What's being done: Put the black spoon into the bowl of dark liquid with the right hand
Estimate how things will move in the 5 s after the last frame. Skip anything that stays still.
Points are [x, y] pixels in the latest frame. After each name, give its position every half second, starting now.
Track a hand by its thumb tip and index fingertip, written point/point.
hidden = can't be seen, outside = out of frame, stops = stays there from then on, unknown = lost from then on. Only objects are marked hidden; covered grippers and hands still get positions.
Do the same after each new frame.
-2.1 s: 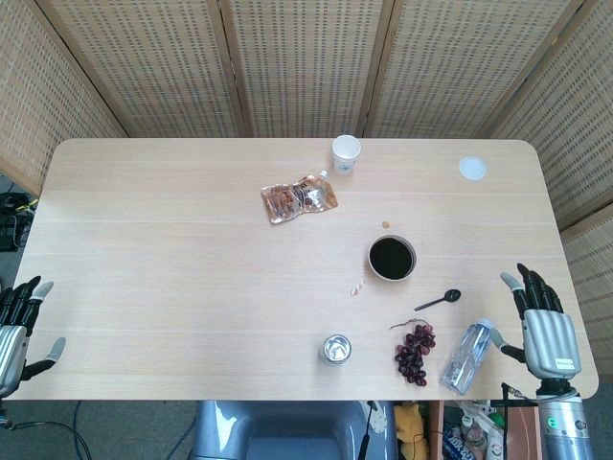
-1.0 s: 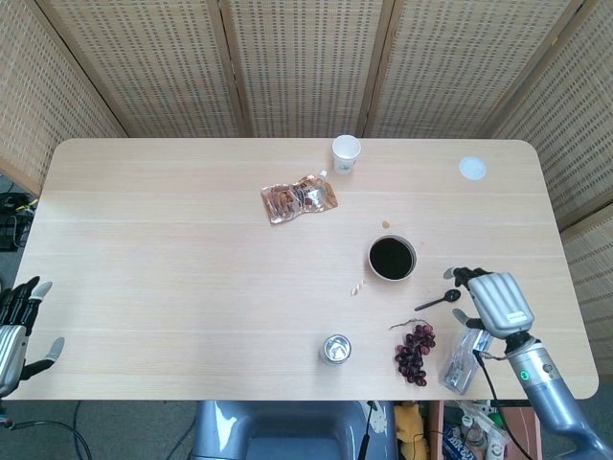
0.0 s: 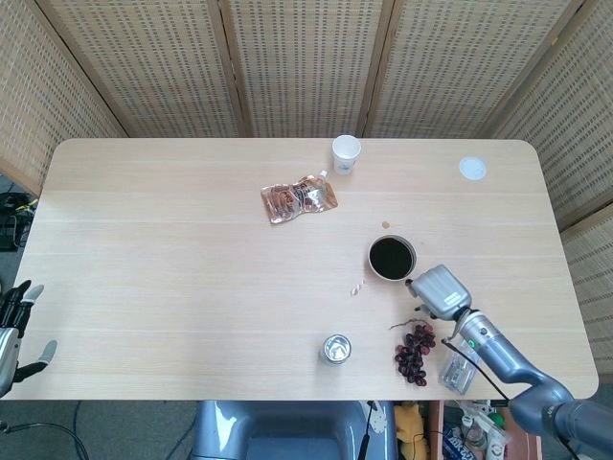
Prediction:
black spoon: [440, 300] [440, 300] [440, 300] [440, 300] [440, 300] [440, 300] [435, 294] [435, 294] [425, 285] [409, 273] [389, 261]
right robot hand: [422, 308]/[414, 295] [420, 309]/[409, 298] [419, 309]/[407, 298] [420, 309]/[412, 301] [423, 308]/[417, 302] [423, 308]/[418, 302] [423, 308]/[417, 302] [423, 309]/[419, 304] [413, 297]/[409, 292] [398, 283]/[394, 278] [377, 267]/[373, 264]

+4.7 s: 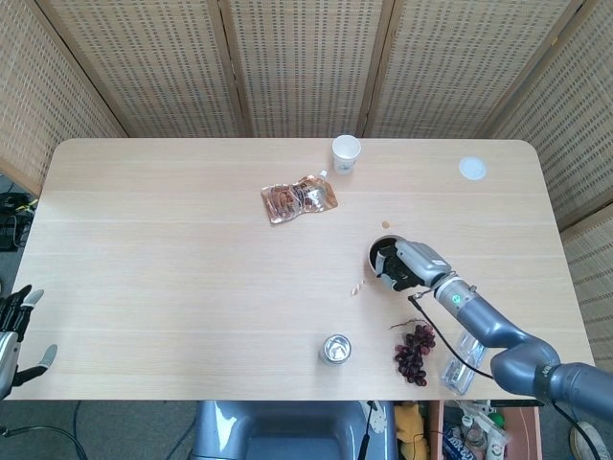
black spoon: [393, 265] [386, 258] [387, 256] [386, 256] [384, 262] [383, 258] [385, 259] [389, 258] [384, 255] [391, 264] [393, 254]
left robot hand: [56, 345]/[43, 290] [50, 349]/[36, 294] [47, 351]/[33, 296] stops
right robot hand: [382, 276]/[377, 272] [374, 262]/[370, 258] [374, 255]/[371, 251] [372, 253]/[369, 249] [371, 265]/[367, 262] [370, 259]/[366, 255] [372, 262]/[368, 258] [376, 259]/[373, 255] [372, 254]/[368, 250] [379, 265]/[374, 261] [381, 253]/[377, 248]

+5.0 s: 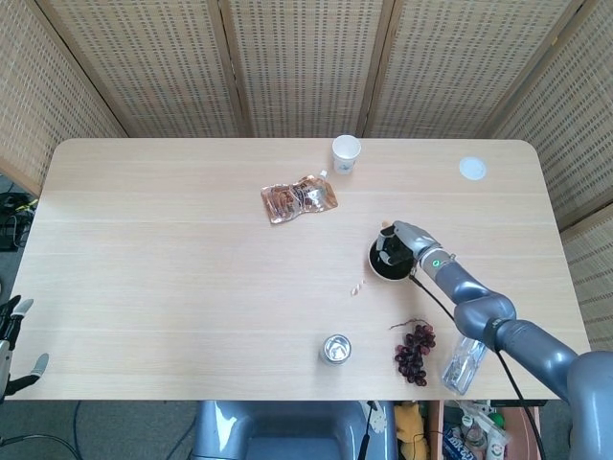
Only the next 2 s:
left robot hand: [47, 355]/[33, 300] [49, 353]/[35, 298] [51, 350]/[38, 295] [59, 344]/[49, 289] [71, 338]/[65, 282]
right robot hand: [381, 253]/[377, 248] [375, 261]/[370, 257] [377, 270]/[372, 249] [387, 269]/[383, 235] [428, 279]/[428, 242]

